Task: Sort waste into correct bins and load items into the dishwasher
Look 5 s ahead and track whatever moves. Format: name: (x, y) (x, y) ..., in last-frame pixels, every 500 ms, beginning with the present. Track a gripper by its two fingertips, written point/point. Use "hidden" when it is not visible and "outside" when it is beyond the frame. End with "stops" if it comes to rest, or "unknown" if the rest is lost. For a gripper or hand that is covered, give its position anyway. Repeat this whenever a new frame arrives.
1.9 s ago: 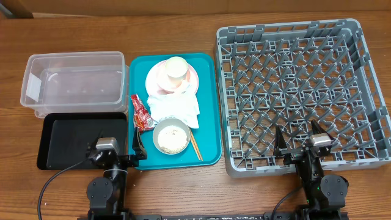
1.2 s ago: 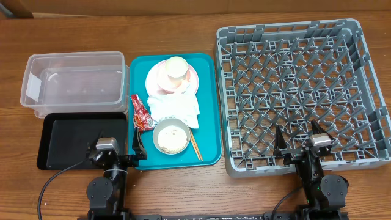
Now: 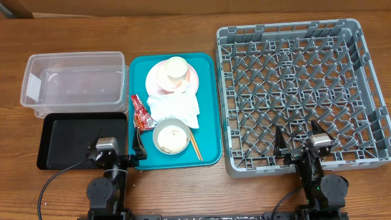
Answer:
robot's left gripper: (104, 131)/(136, 128) (104, 131)/(136, 128) (112, 129)/(142, 128) (109, 125)/(140, 127) (122, 114)/(154, 109) (148, 101)/(165, 95) (157, 93)/(179, 92) (155, 99)/(176, 99) (156, 105)/(177, 106) (159, 109)/(179, 109) (162, 109)/(177, 109)

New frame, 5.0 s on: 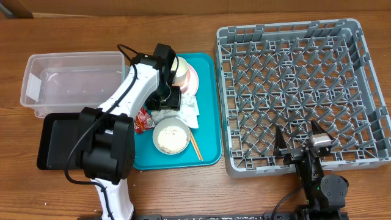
white paper napkin: (175, 110) (175, 110) (175, 110) (171, 98) (135, 85) (99, 82) (90, 83) (94, 88) stops
robot's left gripper: (162, 109)/(177, 109) (162, 109)/(177, 109) (170, 109)/(170, 109) (168, 92)/(169, 92) (124, 80)/(124, 80) (85, 80)/(85, 80) (81, 87)/(82, 87) (71, 96)/(95, 84) (101, 98)/(123, 87) (135, 112)/(149, 108) (154, 118)/(155, 118)

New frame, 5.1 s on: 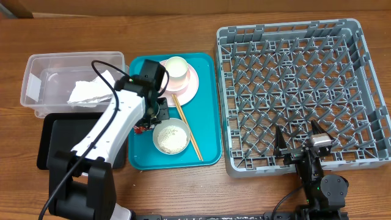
red snack wrapper: (142, 116) (142, 116) (142, 117) hidden hidden (150, 108) stops
robot's left gripper: (155, 119)/(155, 119) (146, 117)/(154, 115) (145, 121)/(154, 119) (145, 122)/(153, 120) (152, 121)/(152, 121) (156, 106)/(157, 106) (157, 111)/(157, 111) (145, 117)/(157, 114) (134, 109)/(145, 106) (139, 114)/(149, 112) (145, 118)/(148, 117)

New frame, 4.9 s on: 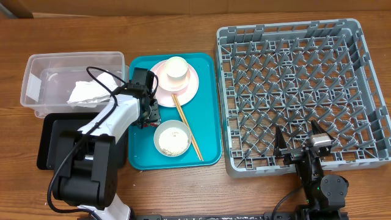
red snack wrapper: (150, 112) (151, 107) (124, 83) (101, 86) (98, 88) hidden hidden (98, 87) stops
robot's left gripper: (141, 118)/(150, 116) (147, 123)/(147, 123) (119, 91)/(119, 91) (95, 97)/(95, 97) (92, 96)/(104, 88) (112, 100)/(126, 91) (158, 113)/(171, 112) (185, 126)/(198, 128) (192, 136)/(203, 139) (187, 136)/(198, 139) (188, 143)/(194, 144)

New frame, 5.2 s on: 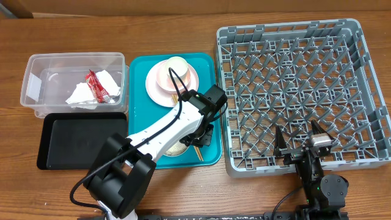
grey bowl: (172, 138) (173, 139) (161, 133) (140, 128) (109, 127) (89, 127) (82, 127) (82, 122) (82, 122) (82, 122) (88, 128)
white rice: (173, 141) (173, 142) (162, 137) (141, 131) (109, 130) (89, 132) (83, 141) (86, 151) stops
robot's left gripper: (190, 142)/(195, 143) (191, 145)/(191, 145) (182, 143)/(182, 143) (157, 125)/(158, 125) (118, 120)/(118, 120) (98, 118)/(98, 118) (81, 122)/(81, 122) (81, 121)/(81, 121) (80, 117)/(80, 117) stops

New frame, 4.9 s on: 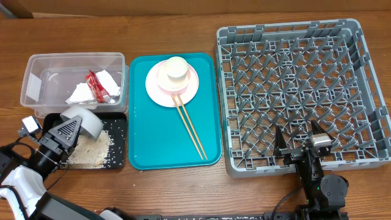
grey bowl: (82, 122) (103, 146) (100, 139) (100, 139) (100, 139) (100, 139) (100, 139) (100, 139) (99, 141) (97, 144) (84, 127)
robot's left gripper: (81, 118)/(80, 117) (81, 119)/(81, 119) (91, 134)/(91, 133) (116, 131)/(117, 129) (115, 133)/(119, 131) (110, 132)/(114, 130) (114, 133)/(117, 131) (114, 134)/(118, 131) (115, 134)/(118, 133) (113, 135)/(113, 134) (99, 116)/(99, 116)

